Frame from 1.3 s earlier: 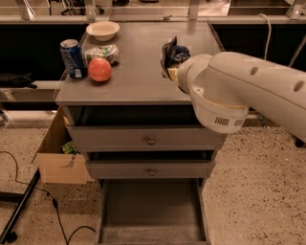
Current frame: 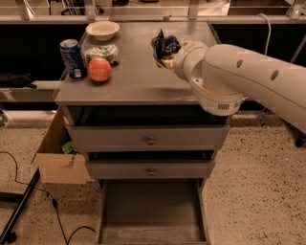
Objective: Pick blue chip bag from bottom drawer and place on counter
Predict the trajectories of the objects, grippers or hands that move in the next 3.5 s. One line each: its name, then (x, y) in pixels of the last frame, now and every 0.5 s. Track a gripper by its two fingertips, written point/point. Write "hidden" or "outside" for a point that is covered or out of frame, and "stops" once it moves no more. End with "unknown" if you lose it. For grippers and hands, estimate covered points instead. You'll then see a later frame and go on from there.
blue chip bag: (169, 52) (167, 51) (163, 46) (163, 44) (162, 43) (163, 42) (163, 42) (156, 59)
white robot gripper with yellow fingers: (162, 59)/(175, 47) (160, 58)/(173, 46) (156, 54)/(170, 41) (155, 50)/(168, 40) (153, 46)/(167, 38) (155, 46)/(168, 38) (154, 46)/(167, 38) (145, 53)/(189, 29)

